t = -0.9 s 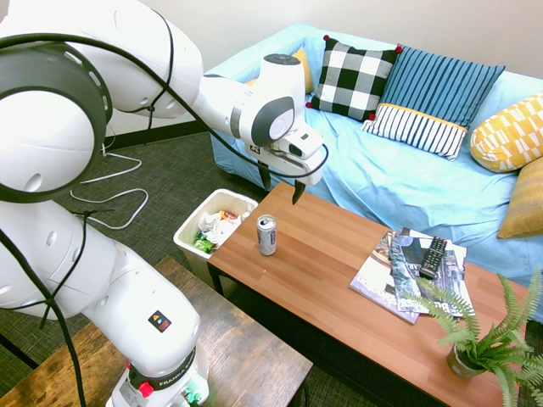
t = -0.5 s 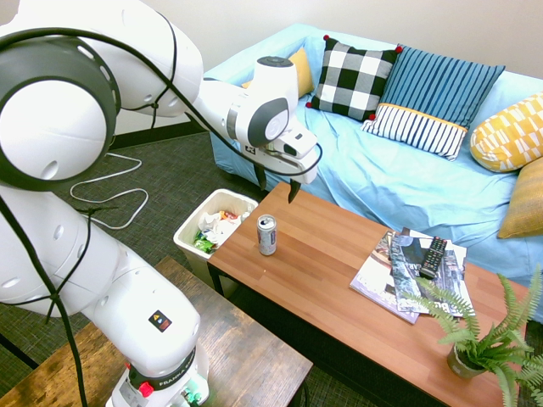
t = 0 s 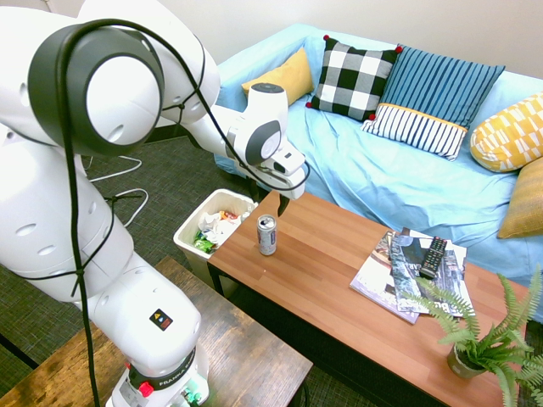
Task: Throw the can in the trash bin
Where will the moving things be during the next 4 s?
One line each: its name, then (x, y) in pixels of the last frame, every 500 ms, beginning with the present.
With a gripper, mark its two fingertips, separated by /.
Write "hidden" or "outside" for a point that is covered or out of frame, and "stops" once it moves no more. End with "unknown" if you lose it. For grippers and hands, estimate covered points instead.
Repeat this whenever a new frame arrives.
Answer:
silver drink can: (266, 235) (266, 235) (266, 235) (266, 235) (266, 235) (268, 231) (253, 206) (221, 182) (200, 180)
gripper: (281, 212)/(259, 200) (277, 226)/(255, 214) (280, 233)/(260, 222) (279, 238)/(259, 227) (278, 239)/(258, 227) (274, 236)/(260, 227) (269, 212)/(259, 207) (215, 180)/(205, 178) (205, 182)/(196, 182)

